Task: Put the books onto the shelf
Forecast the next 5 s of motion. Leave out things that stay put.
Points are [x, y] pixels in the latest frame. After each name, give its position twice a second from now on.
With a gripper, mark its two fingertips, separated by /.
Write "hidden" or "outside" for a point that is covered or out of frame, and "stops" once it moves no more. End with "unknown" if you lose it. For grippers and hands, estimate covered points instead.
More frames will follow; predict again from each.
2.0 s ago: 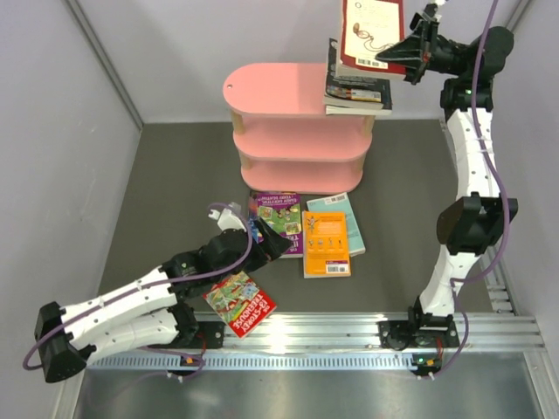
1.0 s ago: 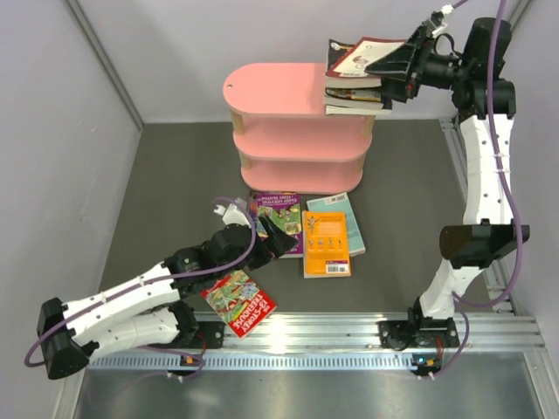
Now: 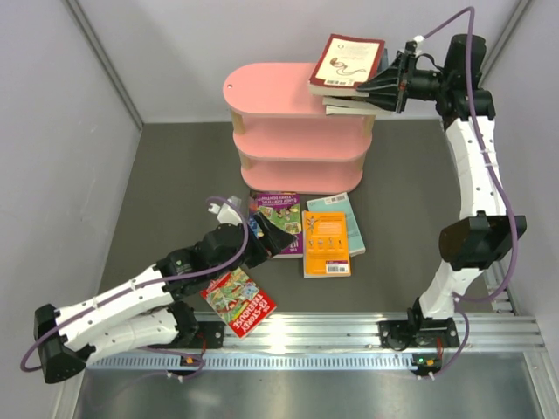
dark red and cream book: [348, 64] [353, 67] [359, 73] [360, 75] [359, 81] [359, 82] [359, 82] [358, 81] [357, 81] stops
robot's left gripper: [273, 249]/[294, 237] [272, 248]/[292, 237] [271, 248]/[292, 237] [271, 248]/[292, 236] [273, 250]/[294, 238] [279, 235]/[302, 224] [277, 236]/[300, 225] [272, 234]/[296, 223] [271, 234]/[295, 221] [270, 233]/[293, 220] [264, 232]/[286, 219]
robot's right gripper: [356, 89]/[355, 96] [369, 72]/[363, 99] [381, 66]/[370, 103] [378, 100]/[374, 106] [374, 97]/[374, 97] [433, 72]/[433, 72] [403, 78]/[407, 101] [393, 64]/[396, 84] [392, 53]/[394, 70] [383, 57]/[385, 69] [380, 58]/[380, 60]

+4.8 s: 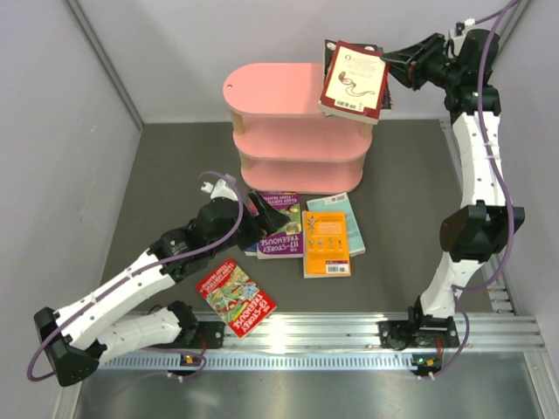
dark red and cream book: [354, 81] [352, 75] [351, 70] [351, 68] [351, 68] [351, 68] [351, 68] [351, 68] [351, 68] [351, 68] [355, 64]
orange book: [327, 244] [327, 244] [327, 244] [327, 244] [327, 244] [327, 244] [327, 244] [324, 240] [321, 208] [320, 168] [330, 148]
robot's left gripper: [265, 231]/[288, 218] [262, 233]/[285, 220] [257, 232]/[279, 218] [255, 232]/[277, 218] [254, 234]/[277, 220] [276, 270]/[302, 260] [290, 277]/[313, 264] [281, 281]/[301, 266] [278, 282]/[298, 266] [275, 286]/[296, 271] [270, 282]/[292, 268]
robot's right gripper: [380, 59]/[381, 64] [377, 49]/[377, 52] [373, 41]/[373, 52] [383, 22]/[382, 47] [428, 39]/[432, 70] [367, 243]/[387, 263] [350, 262]/[360, 280] [341, 267]/[344, 272] [341, 235]/[341, 236] [335, 190]/[335, 190] [353, 172]/[353, 172]

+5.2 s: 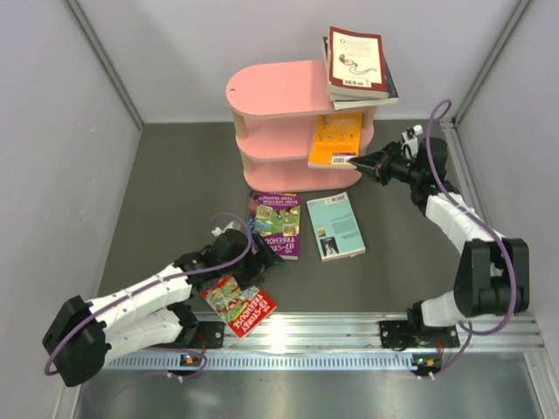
orange book: [336, 140] [341, 128] [343, 131] [343, 131] [343, 131] [342, 130] [340, 128] [336, 125] stops
purple book: [277, 225] [277, 225] [277, 225] [277, 225] [279, 221] [281, 218] [281, 218] [283, 219] [289, 222] [297, 218] [298, 222]
robot's left gripper: [264, 278]/[284, 262] [261, 281]/[282, 264] [265, 277]/[285, 260] [272, 269]/[293, 253] [307, 258]/[329, 244] [290, 209]/[316, 197] [250, 223]/[275, 212] [260, 235]/[282, 225] [263, 245]/[284, 232] [262, 248]/[276, 230] [249, 220]/[261, 201]
robot's right gripper: [351, 162]/[351, 163] [359, 145]/[359, 146] [370, 139]/[373, 161] [371, 195]/[382, 218] [363, 227]/[379, 247] [338, 223]/[356, 239] [303, 216]/[319, 232] [287, 223]/[298, 233] [301, 232]/[304, 235] [304, 215]/[306, 218] [311, 223]/[314, 227]

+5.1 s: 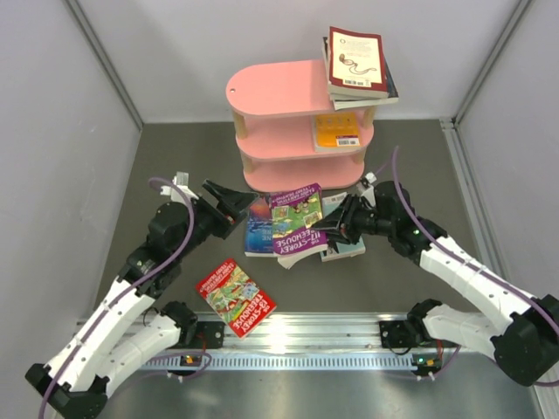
purple book: [299, 223] [290, 214] [282, 205] [277, 201] [272, 197] [266, 190] [266, 188] [283, 177] [309, 159] [329, 146] [341, 132]
robot's left gripper: [246, 213]/[258, 195] [264, 239]/[280, 222] [266, 225]/[277, 206] [266, 211]/[269, 206] [257, 206]/[261, 201] [260, 200]/[265, 194] [262, 197]/[268, 192] [258, 232]/[274, 218] [257, 239]/[273, 226] stops
robot's right gripper: [313, 228]/[315, 231] [304, 209]/[305, 213] [298, 208]/[297, 213] [299, 201]/[293, 221] [294, 199]/[291, 222] [292, 202]/[292, 209] [295, 194]/[295, 201] [316, 165]/[317, 171] [346, 149]/[344, 154] [365, 139]/[362, 144] [370, 135]/[367, 140]

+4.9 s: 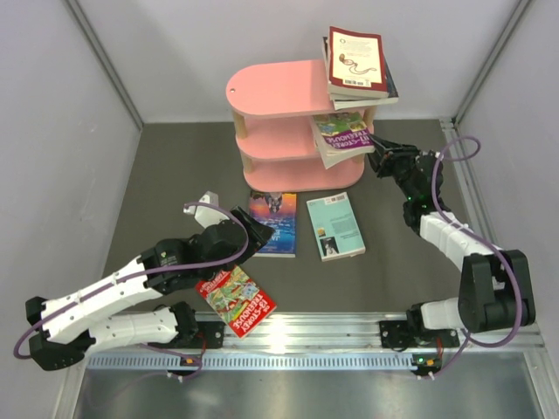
blue Jane Eyre book: [272, 224] [272, 224] [272, 224] [272, 224] [272, 224] [272, 224] [274, 226] [282, 231] [283, 236] [278, 238] [249, 192]
robot's left gripper: [256, 242]/[271, 229] [255, 243]/[271, 231] [250, 244]/[266, 231] [248, 243]/[264, 230] [235, 248]/[261, 233] [234, 247]/[259, 233] [251, 238]/[266, 230] [264, 234]/[267, 231] [265, 248]/[267, 245] [262, 255]/[265, 251] [240, 255]/[256, 241]
robot's right gripper: [370, 136]/[367, 141] [368, 127]/[366, 133] [362, 119]/[358, 138] [368, 118]/[378, 145] [348, 182]/[364, 203] [293, 223]/[312, 236] [275, 234]/[297, 247] [279, 232]/[298, 247] [294, 241]/[306, 251] [287, 247]/[291, 250] [262, 186]/[267, 186]

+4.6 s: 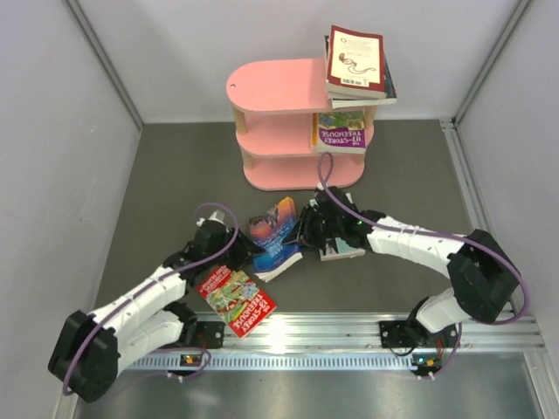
dark red and cream book: [356, 61] [356, 61] [356, 61] [356, 61] [356, 61] [358, 62] [361, 63] [366, 65] [370, 66] [374, 67] [378, 67]
blue Jane Eyre book: [276, 238] [266, 154] [325, 33] [352, 22] [364, 28] [351, 44] [350, 52] [352, 53] [349, 57] [344, 62] [339, 68]
robot's left gripper: [258, 258]/[266, 251] [236, 261]/[253, 246] [237, 266]/[256, 251] [237, 265]/[255, 249] [236, 267]/[253, 252] [229, 271]/[247, 255] [227, 274]/[244, 258] [226, 274]/[244, 259] [224, 275]/[242, 259] [225, 274]/[244, 258] [227, 272]/[246, 256]
robot's right gripper: [282, 243]/[287, 246] [269, 147]/[272, 147] outside outside/[385, 6] [419, 3]/[418, 13] [381, 29]/[382, 38] [378, 39]/[380, 47] [383, 50]/[382, 58] [395, 30]/[390, 58] [415, 4]/[413, 45] [411, 3]/[417, 43]

